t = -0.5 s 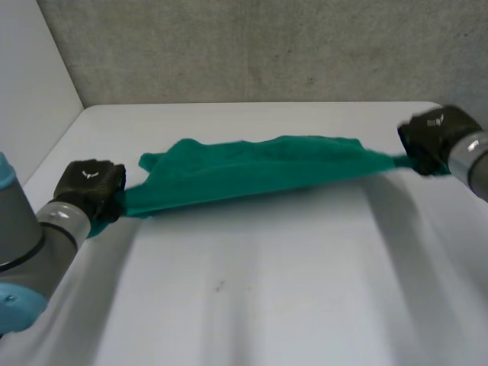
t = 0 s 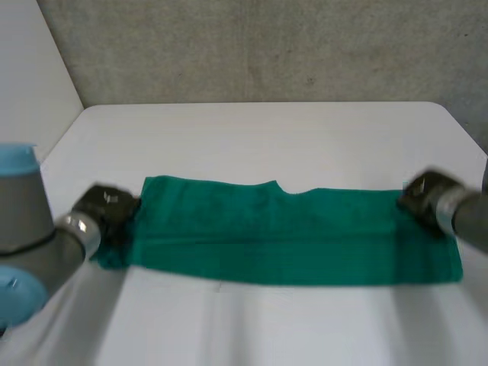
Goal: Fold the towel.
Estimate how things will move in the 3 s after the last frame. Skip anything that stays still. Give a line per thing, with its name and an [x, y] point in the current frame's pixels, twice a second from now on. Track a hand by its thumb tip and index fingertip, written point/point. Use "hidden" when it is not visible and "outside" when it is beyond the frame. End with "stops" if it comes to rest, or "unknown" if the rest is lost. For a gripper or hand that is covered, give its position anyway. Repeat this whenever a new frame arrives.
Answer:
green towel: [281, 234] [267, 216] [253, 198] [250, 190] [253, 189] [257, 186] [260, 185]
left black-gloved robot hand: [127, 234]/[135, 217] [130, 232]/[138, 212] [133, 230]/[140, 206] [125, 251]/[136, 220] [114, 276]/[130, 238] [116, 256]/[130, 221] [116, 226]/[121, 210]
right black-gloved robot hand: [409, 212]/[401, 203] [403, 212]/[395, 200] [397, 211]/[389, 198] [403, 211]/[396, 198] [414, 213]/[408, 200] [411, 220]/[403, 207] [416, 219]/[409, 208]

